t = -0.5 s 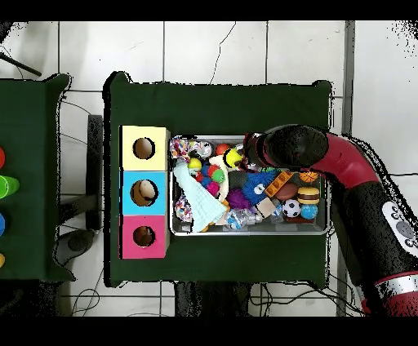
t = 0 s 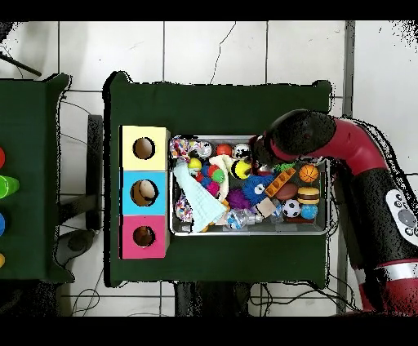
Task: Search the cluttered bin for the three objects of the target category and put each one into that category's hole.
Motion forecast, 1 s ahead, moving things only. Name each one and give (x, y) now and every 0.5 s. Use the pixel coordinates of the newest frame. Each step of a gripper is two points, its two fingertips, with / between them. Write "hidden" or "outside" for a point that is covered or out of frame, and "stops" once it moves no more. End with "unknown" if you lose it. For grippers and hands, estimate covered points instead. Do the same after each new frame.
yellow ball: (241, 169) (267, 174) (283, 171)
gripper: (265, 173)/(264, 168) (290, 170)/(289, 165) (302, 171)/(301, 166)

